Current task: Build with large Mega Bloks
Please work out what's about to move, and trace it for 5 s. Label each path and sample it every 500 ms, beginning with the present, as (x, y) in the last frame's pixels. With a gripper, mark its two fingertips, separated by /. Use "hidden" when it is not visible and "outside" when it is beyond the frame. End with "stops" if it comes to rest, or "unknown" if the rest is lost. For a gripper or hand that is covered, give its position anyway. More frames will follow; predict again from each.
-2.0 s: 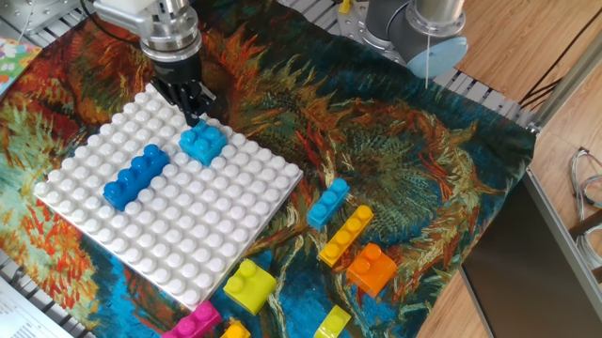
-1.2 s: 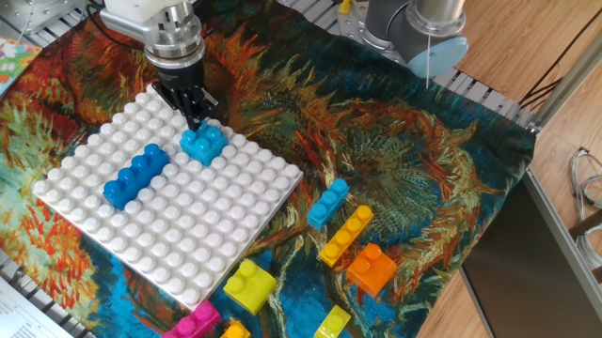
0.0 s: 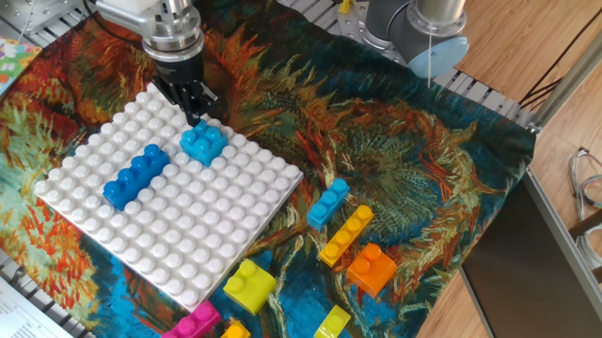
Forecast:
gripper: (195, 125)/(195, 125) (197, 123)/(192, 121) (219, 138)/(200, 128) (237, 145)/(208, 131) (259, 163)/(228, 148) (277, 176)/(246, 160) (297, 185)/(265, 167) (324, 207)/(291, 187) (333, 209)/(301, 189) (341, 208)/(311, 190) (343, 209)/(316, 191)

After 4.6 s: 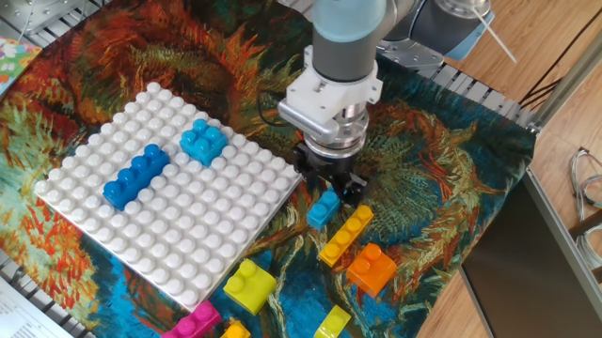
light blue three-stud block: (327, 204) (328, 205) (329, 206) (330, 207) (332, 205) (327, 197) (316, 184) (302, 172) (277, 165) (259, 162) (238, 160)
gripper: (343, 209)/(314, 190) (341, 208)/(316, 191) (330, 204)/(324, 201) (332, 205)/(331, 204) (336, 203)/(335, 203) (330, 194)/(330, 194) (315, 174)/(314, 174) (305, 170)/(304, 170) (279, 162)/(279, 161) (262, 158)/(261, 157) (239, 157)/(238, 156)

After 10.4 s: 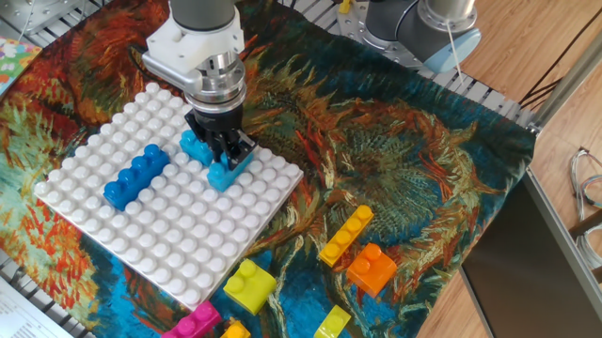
gripper: (227, 164)/(227, 163) (227, 165)/(226, 165) (227, 166)/(227, 166) (233, 170)/(220, 163) (238, 169)/(213, 157) (227, 157)/(226, 157) (229, 159)/(228, 159) stops

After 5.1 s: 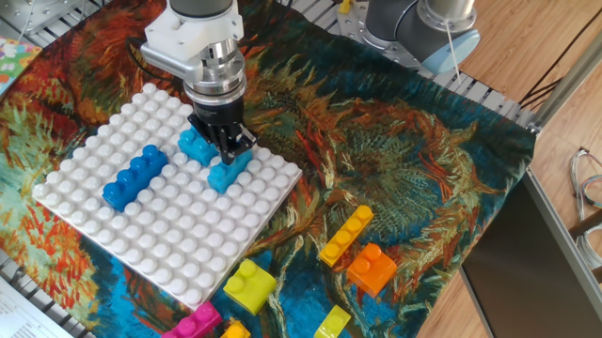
gripper: (230, 162)/(229, 162) (230, 161)/(229, 161) (230, 159)/(229, 159) (229, 160)/(228, 159) (229, 159)/(229, 159) (233, 152)/(228, 150) (241, 151)/(217, 141) (256, 169)/(226, 153) (267, 172)/(229, 152) (288, 196)/(253, 174) (302, 206)/(265, 184)

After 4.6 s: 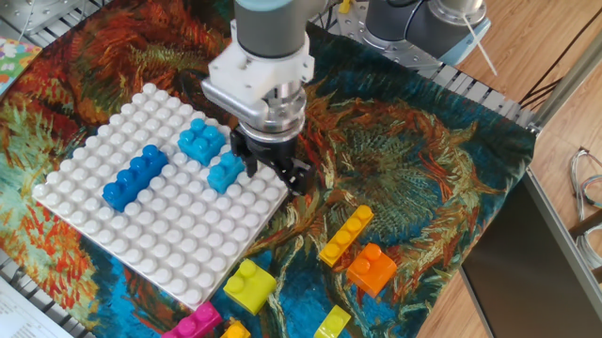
gripper: (291, 197)/(255, 175) (305, 209)/(267, 187) (309, 215)/(272, 193) (311, 221)/(274, 199) (308, 216)/(271, 195) (305, 211)/(268, 189) (306, 212)/(269, 191) (321, 226)/(284, 204) (333, 232)/(296, 208) (351, 236)/(315, 211) (352, 240)/(317, 215)

